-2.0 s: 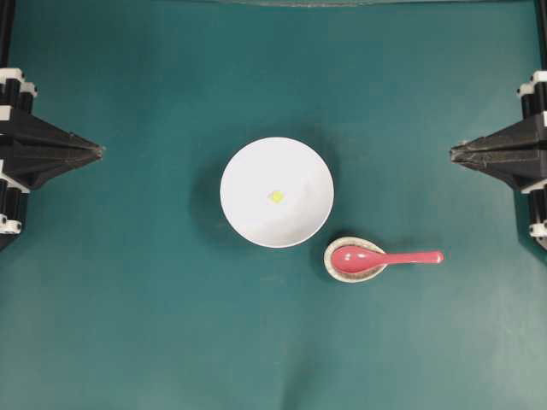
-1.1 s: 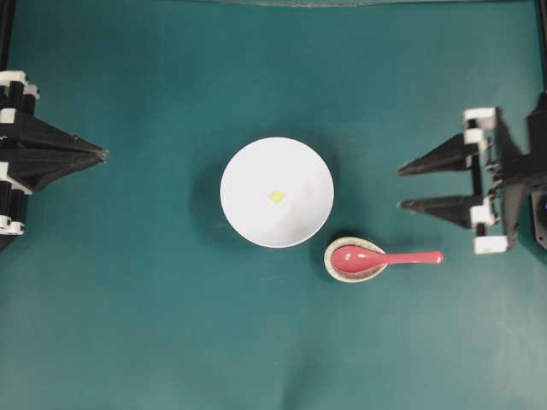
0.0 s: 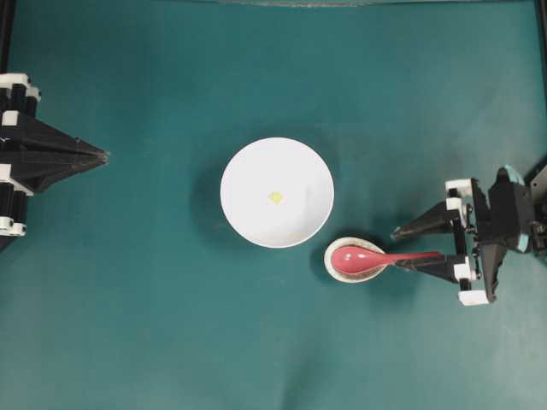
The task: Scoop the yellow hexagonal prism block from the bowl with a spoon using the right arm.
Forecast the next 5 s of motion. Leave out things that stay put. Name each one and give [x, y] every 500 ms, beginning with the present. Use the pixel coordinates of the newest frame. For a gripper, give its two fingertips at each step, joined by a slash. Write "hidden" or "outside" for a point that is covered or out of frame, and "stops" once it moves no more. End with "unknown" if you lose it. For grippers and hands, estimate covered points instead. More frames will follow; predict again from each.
right gripper: [391, 235]/[395, 264] [393, 243]/[394, 269] [392, 243]/[393, 269] [391, 243]/[392, 269] [391, 245]/[392, 267] stops

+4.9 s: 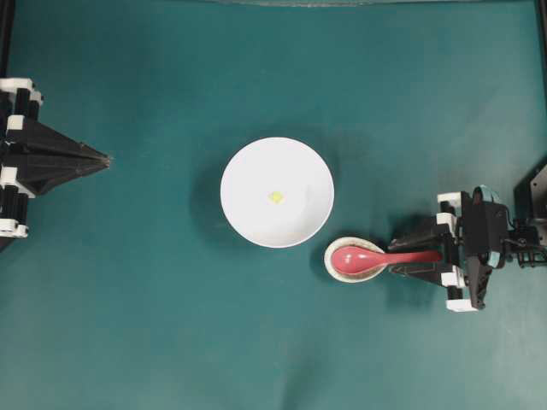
red spoon: [383, 259] [381, 259] [373, 253] [354, 235] [341, 203] [329, 185] [325, 189] [315, 191] [296, 185] [279, 180] [294, 182]
yellow hexagonal block: [276, 196] [276, 196] [276, 196] [276, 196] [276, 196] [276, 196] [276, 196] [272, 196] [252, 196] [280, 196] [283, 196]
right gripper: [388, 246]/[389, 270] [387, 251]/[388, 266] [382, 244]/[384, 260] [369, 224]/[369, 240] [355, 192]/[354, 206] [338, 175]/[337, 188] [334, 178]/[333, 191] [325, 181]/[324, 193] [305, 176]/[303, 189] [289, 172]/[287, 185] [303, 174]/[302, 186]

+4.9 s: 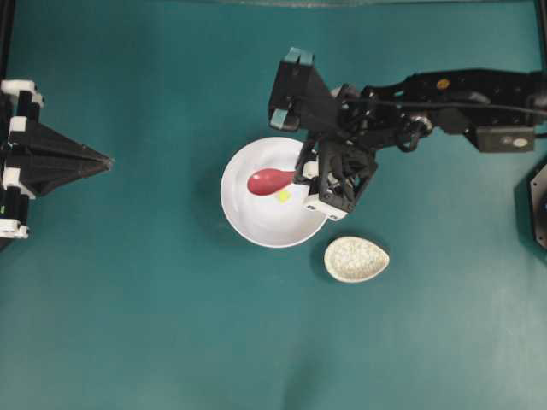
red spoon: [286, 179] [318, 193] [316, 190] [310, 189] [295, 186] [278, 175] [280, 169] [307, 181] [316, 192] [306, 193] [293, 190]
yellow hexagonal block: [283, 196] [283, 196] [283, 196] [279, 196] [271, 198] [269, 201] [274, 200] [274, 200] [274, 200] [270, 198] [259, 194]
right gripper: [297, 171]/[295, 183] [326, 184]/[326, 196] [321, 181]/[321, 193] [314, 182]/[314, 194] [299, 178]/[299, 190] [285, 167]/[285, 179] [290, 160]/[290, 172] [314, 172]/[315, 184] [321, 184]/[321, 196] [310, 186]/[310, 198] [299, 183]/[298, 195]

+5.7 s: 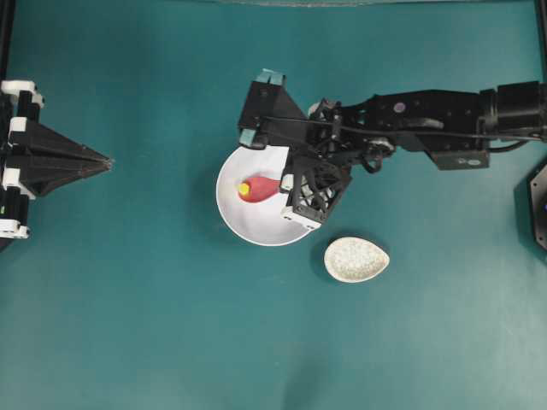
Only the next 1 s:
red spoon: [275, 186] [284, 174] [293, 161]
yellow hexagonal block: [244, 189] [256, 174] [268, 160]
right gripper: [284, 179]/[283, 191] [297, 167]/[295, 180] [309, 154]/[307, 169]

